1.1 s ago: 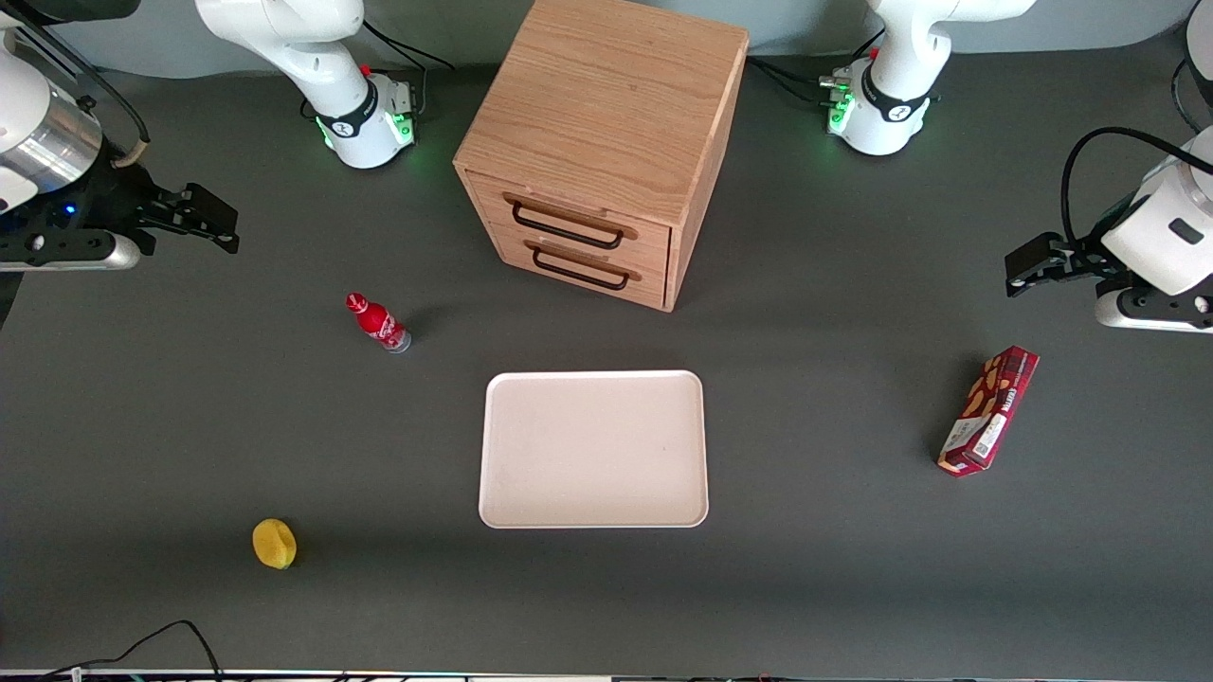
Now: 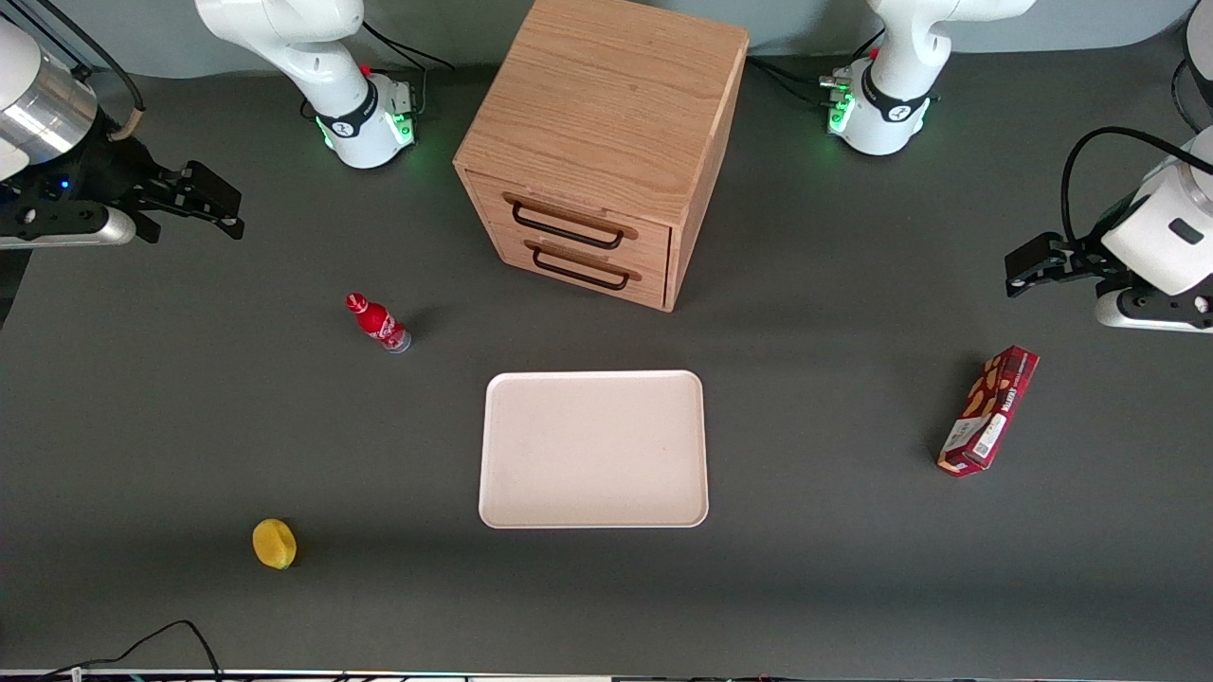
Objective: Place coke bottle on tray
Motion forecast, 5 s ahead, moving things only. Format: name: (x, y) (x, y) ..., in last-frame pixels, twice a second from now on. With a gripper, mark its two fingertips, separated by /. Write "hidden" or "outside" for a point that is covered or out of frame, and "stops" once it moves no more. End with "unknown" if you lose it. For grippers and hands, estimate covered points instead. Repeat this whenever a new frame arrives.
red coke bottle: (379, 324) (379, 324) (379, 324) (380, 324) (380, 325) (363, 324) (394, 363) (467, 441) (503, 477) stops
gripper: (165, 237)/(241, 233) (267, 284)/(329, 283) (328, 312)/(379, 313) (340, 309)/(383, 310) (360, 310)/(377, 310) (317, 302)/(338, 301) (391, 340)/(414, 342) (455, 449)/(474, 455) (476, 460)/(494, 466) (483, 458)/(501, 464) (459, 452)/(511, 470)

